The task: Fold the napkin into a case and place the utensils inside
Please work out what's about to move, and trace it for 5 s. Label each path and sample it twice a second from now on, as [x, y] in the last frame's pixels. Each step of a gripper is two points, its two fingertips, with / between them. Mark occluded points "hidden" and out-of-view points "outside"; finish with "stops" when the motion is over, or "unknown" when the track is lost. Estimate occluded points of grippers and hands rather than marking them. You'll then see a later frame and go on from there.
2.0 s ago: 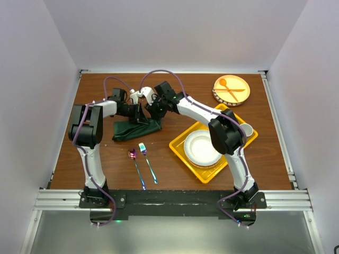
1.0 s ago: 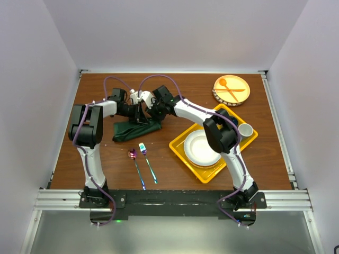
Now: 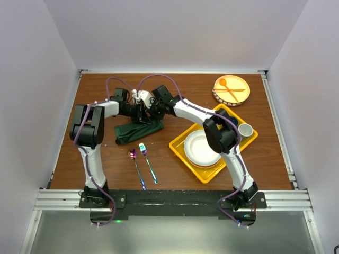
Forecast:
robot's left gripper: [152, 123]/[152, 123] [151, 120]/[151, 120] [148, 121]/[148, 121] [148, 121]/[148, 121] [147, 121]/[148, 121] [138, 125]/[141, 124] [136, 126]/[136, 126] [137, 121]/[137, 121] [137, 125]/[137, 125] stops

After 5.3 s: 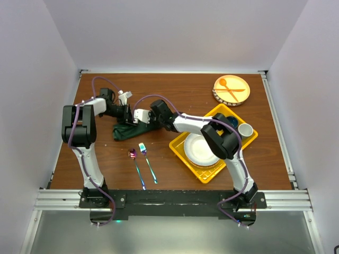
robot's left gripper: [137, 125]/[137, 125] [137, 125]/[137, 125] [138, 125]/[138, 125] [139, 125]/[139, 125] [139, 125]/[139, 125] [132, 124]/[136, 124] [133, 126]/[133, 126] [133, 120]/[133, 120] [134, 123]/[134, 123] [134, 124]/[136, 124] [130, 108]/[134, 110]
robot's right gripper: [153, 120]/[153, 119] [145, 113]/[146, 109] [153, 112]/[153, 111] [147, 119]/[148, 117] [148, 124]/[148, 124] [150, 124]/[150, 124] [150, 124]/[150, 124] [150, 124]/[150, 124] [148, 124]/[149, 122] [148, 122]/[149, 121] [148, 121]/[148, 120]

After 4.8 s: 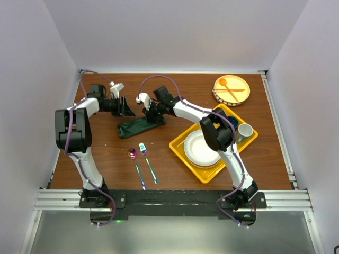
dark green cloth napkin: [141, 126] [141, 126] [141, 126] [140, 125] [136, 119] [134, 114] [138, 113] [139, 114] [142, 111] [145, 108] [142, 116]
robot's left gripper: [131, 115]/[135, 115] [131, 116]/[135, 118] [137, 119]/[139, 120] [140, 121]/[140, 121] [134, 113]/[134, 113] [134, 111]/[134, 111] [137, 110]/[137, 110] [139, 110]/[139, 110] [139, 109]/[139, 111] [118, 93]/[128, 105] [104, 103]/[118, 107]
robot's right gripper: [148, 122]/[148, 120] [148, 121]/[148, 120] [148, 121]/[148, 120] [148, 121]/[148, 119] [145, 110]/[150, 103] [150, 99]/[154, 89] [142, 108]/[143, 96] [142, 115]/[142, 108] [143, 111]/[143, 111] [148, 102]/[148, 102] [145, 120]/[145, 120]

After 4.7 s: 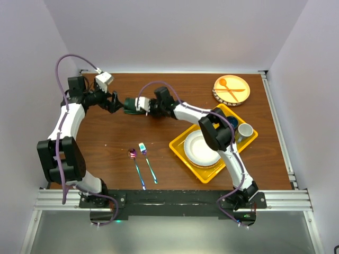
dark green cloth napkin: [146, 107] [140, 121] [141, 122] [141, 122] [142, 123] [142, 126] [143, 125] [144, 120] stops
robot's left gripper: [112, 96]/[123, 105] [104, 107]/[118, 109] [110, 107]/[120, 108] [127, 110]/[127, 110] [131, 113]/[131, 113] [135, 122]/[135, 122] [135, 124]/[135, 124] [134, 117]/[135, 117] [135, 117]/[135, 117] [139, 113]/[139, 113] [138, 100]/[139, 100]
robot's right gripper: [148, 111]/[148, 111] [145, 124]/[145, 121] [145, 127]/[145, 115] [148, 104]/[150, 95] [156, 117]/[158, 114] [159, 128]/[160, 127] [157, 131]/[160, 127] [155, 128]/[157, 124] [150, 135]/[152, 132] [147, 135]/[151, 131] [142, 125]/[145, 123]

